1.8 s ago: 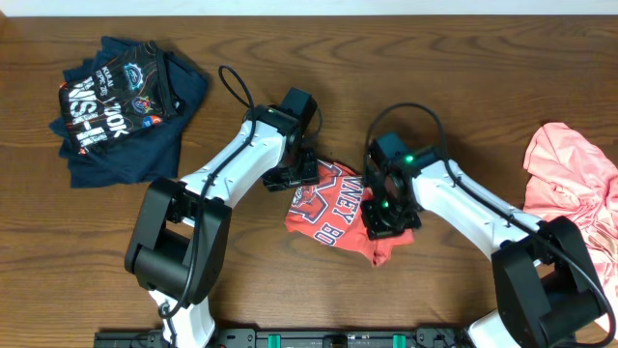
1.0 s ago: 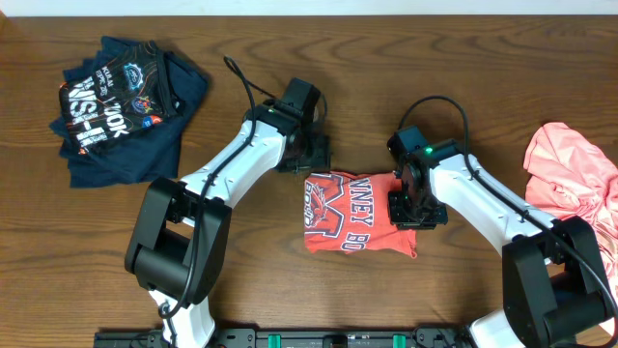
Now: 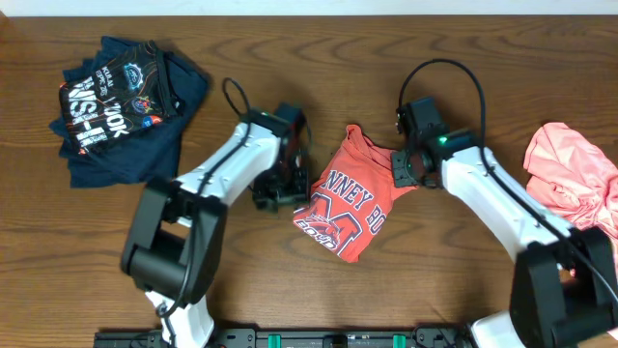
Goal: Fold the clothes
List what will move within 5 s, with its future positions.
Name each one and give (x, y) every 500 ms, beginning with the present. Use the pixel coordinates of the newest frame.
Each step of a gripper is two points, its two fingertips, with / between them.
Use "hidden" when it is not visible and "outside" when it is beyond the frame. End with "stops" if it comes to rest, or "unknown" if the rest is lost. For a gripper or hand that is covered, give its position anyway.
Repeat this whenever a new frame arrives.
red printed T-shirt: (351, 194) (351, 194) (354, 197) (319, 164) (217, 87) (125, 77) (118, 92) stops
robot's left gripper: (281, 208)/(307, 206) (307, 145)/(341, 148) (334, 175)/(360, 175) (335, 168)/(337, 167) (191, 72)/(193, 72) (91, 75)/(106, 65) (62, 102)/(90, 71) (211, 133)/(251, 119) (211, 201)/(258, 193) (188, 209)/(240, 213) (179, 217)/(232, 222)
robot's right gripper: (400, 171)/(421, 169) (405, 183)/(440, 179) (406, 191)/(440, 186) (407, 192)/(440, 188) (414, 193)/(445, 190) (415, 193)/(446, 190) (406, 179)/(445, 177) (403, 159)/(447, 164) (417, 199)/(463, 206) (458, 189)/(515, 190) (462, 227)/(520, 228)

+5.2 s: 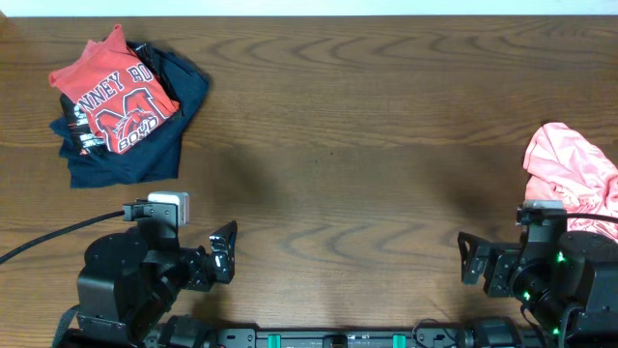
robot's left gripper: (179, 217)/(232, 222) (179, 217)/(233, 222) (179, 217)/(233, 223) (179, 217)/(233, 223) (179, 217)/(233, 223) (179, 217)/(233, 223) (179, 217)/(233, 223) (179, 217)/(233, 223) (179, 217)/(233, 223) (163, 209)/(217, 206) (165, 199)/(215, 196)
robot's right gripper: (461, 232)/(519, 234) (458, 202)/(519, 190) (430, 200)/(485, 182) (428, 203)/(481, 187) (437, 198)/(492, 189) (442, 197)/(497, 190) (448, 195)/(505, 191) (456, 192)/(513, 192) stops

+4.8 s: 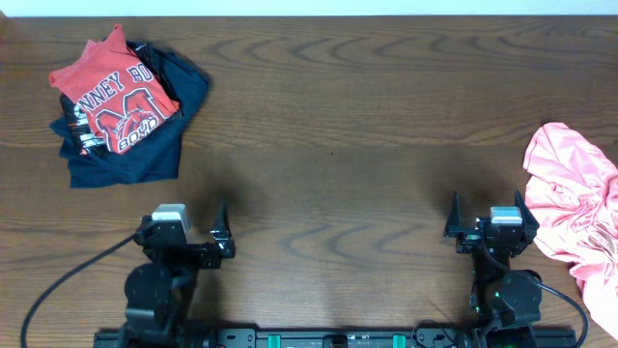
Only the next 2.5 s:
robot's left gripper: (172, 206)/(222, 205) (165, 197)/(214, 192) (160, 200)/(210, 194) stops

